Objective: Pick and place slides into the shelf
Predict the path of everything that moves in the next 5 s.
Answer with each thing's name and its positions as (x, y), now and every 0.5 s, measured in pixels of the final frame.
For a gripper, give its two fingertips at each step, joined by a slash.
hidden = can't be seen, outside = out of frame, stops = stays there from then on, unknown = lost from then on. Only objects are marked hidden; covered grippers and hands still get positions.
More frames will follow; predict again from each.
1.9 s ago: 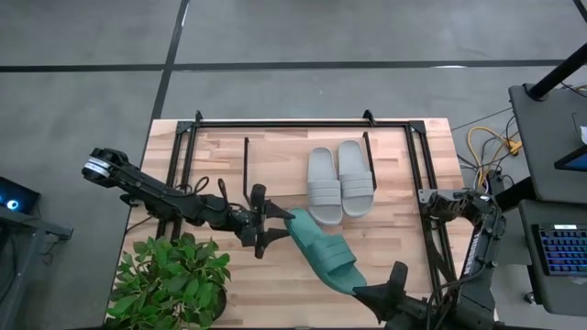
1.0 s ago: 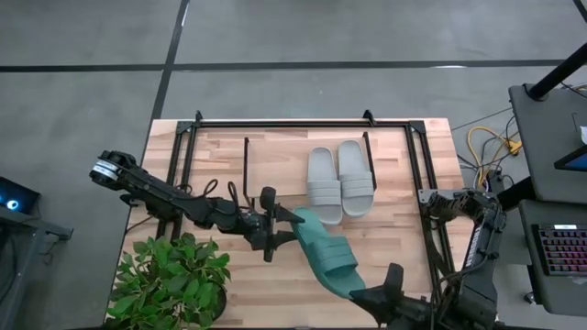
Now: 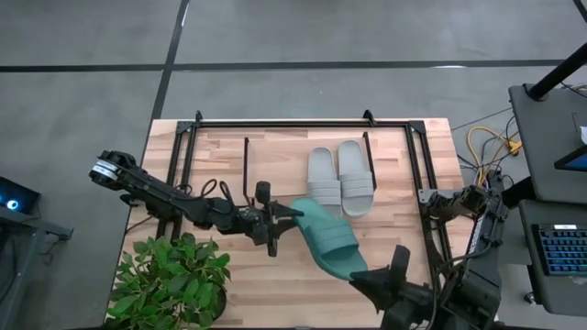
teal slide sandal: (329, 239) (326, 231) (325, 212) (319, 189) (311, 171) (320, 169) (324, 160) stops
robot's left gripper: (304, 213)/(305, 217) (300, 205)/(301, 209) (295, 202)/(296, 206) (292, 190)/(293, 194) (280, 176)/(282, 179) (295, 177)/(297, 179) (295, 168)/(297, 170) stops
robot's right gripper: (350, 279)/(351, 275) (354, 275)/(355, 271) (359, 268)/(360, 263) (363, 270)/(364, 256) (374, 239)/(381, 224) (384, 220)/(391, 202) (388, 194)/(395, 178) (382, 187)/(387, 170) (366, 193)/(368, 182) (357, 170)/(358, 159) (348, 165)/(349, 156)

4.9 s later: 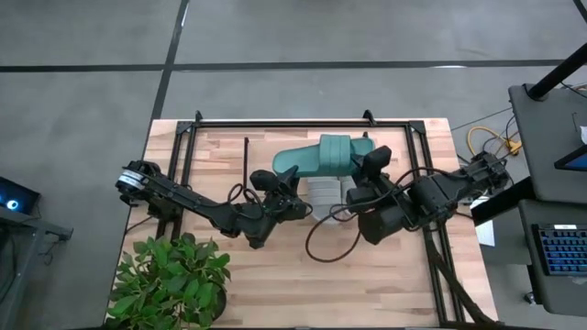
teal slide sandal: (325, 158) (325, 159) (333, 162) (341, 165) (349, 169) (355, 226) (371, 262) (363, 247) (356, 232) (349, 226) (343, 222)
robot's left gripper: (296, 166)/(298, 168) (296, 166)/(298, 169) (293, 164)/(301, 174) (282, 186)/(291, 204) (264, 222)/(259, 246) (267, 223)/(263, 247) (272, 224)/(268, 248) (299, 227)/(300, 248) (317, 226)/(319, 243) stops
robot's right gripper: (348, 166)/(350, 155) (347, 166)/(347, 164) (347, 166)/(348, 164) (357, 160)/(358, 158) (375, 176)/(376, 174) (383, 214)/(383, 212) (389, 241)/(389, 239) (385, 232)/(385, 229) (378, 219)/(378, 216) (380, 213)/(380, 211) (368, 211)/(368, 208)

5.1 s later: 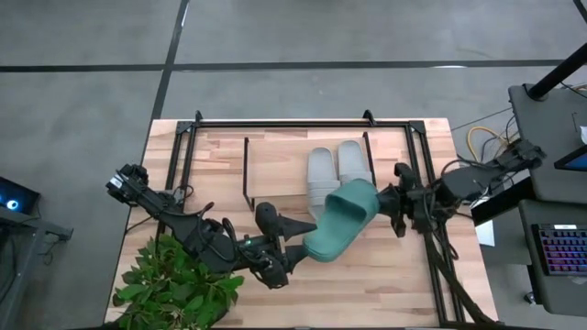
teal slide sandal: (341, 221) (331, 216) (329, 217) (321, 203) (300, 162) (295, 143) (293, 144) (290, 153) (286, 160) (277, 168) (270, 171)
robot's left gripper: (316, 226)/(318, 244) (316, 225)/(318, 244) (316, 226)/(317, 233) (313, 215)/(314, 218) (299, 179)/(300, 182) (299, 158)/(300, 160) (300, 159)/(300, 161) (294, 163)/(294, 165) (291, 175)/(290, 177) (283, 185)/(282, 186) (274, 189)/(274, 191)
robot's right gripper: (365, 208)/(365, 206) (354, 206)/(354, 203) (351, 204)/(351, 201) (350, 194)/(350, 187) (360, 173)/(363, 159) (356, 185)/(357, 172) (356, 193)/(356, 182) (365, 187)/(365, 177) (364, 185)/(365, 176) (363, 177)/(365, 168) (362, 178)/(363, 170)

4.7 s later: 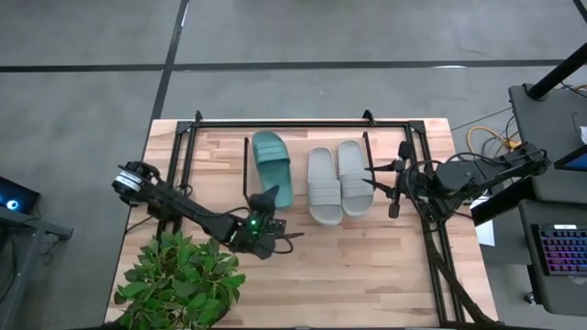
teal slide sandal: (272, 170) (268, 171) (267, 173) (272, 174) (278, 173) (282, 170) (286, 166) (290, 161) (293, 158) stops
robot's left gripper: (278, 187)/(278, 188) (272, 190)/(272, 191) (270, 190)/(269, 191) (276, 193)/(276, 194) (281, 190)/(281, 191) (286, 191)/(286, 192) (290, 182)/(290, 183) (294, 177)/(294, 178) stops

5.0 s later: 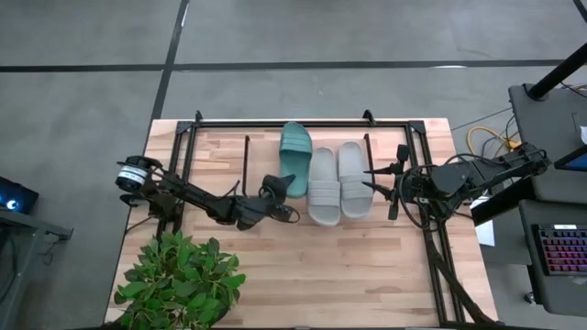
robot's left gripper: (294, 177)/(294, 178) (294, 178)/(294, 180) (294, 175)/(293, 180) (296, 180)/(295, 187) (296, 183)/(295, 190) (295, 187)/(295, 194) (293, 199)/(294, 206) (280, 184)/(285, 194) (281, 161)/(285, 173) (291, 155)/(291, 167) (292, 150)/(292, 162)

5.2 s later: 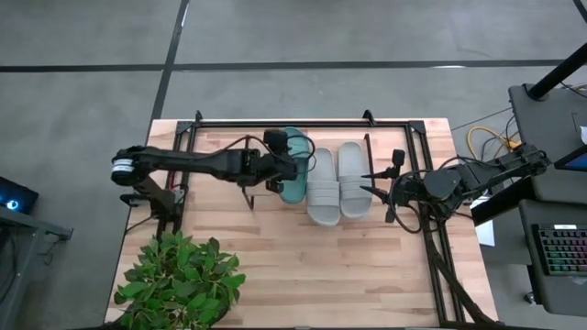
robot's left gripper: (290, 148)/(289, 160) (290, 145)/(289, 155) (295, 146)/(295, 146) (294, 142)/(294, 143) (294, 138)/(294, 139) (296, 140)/(296, 141) (296, 138)/(296, 147) (290, 144)/(291, 154) (277, 160)/(279, 172) (252, 164)/(255, 176) (241, 159)/(245, 171)
robot's right gripper: (360, 185)/(361, 178) (360, 185)/(361, 178) (360, 185)/(360, 178) (359, 186)/(360, 178) (359, 186)/(360, 178) (359, 186)/(360, 178) (359, 186)/(360, 178) (359, 186)/(360, 178) (360, 186)/(361, 179) (364, 225)/(362, 217) (352, 254)/(351, 248)

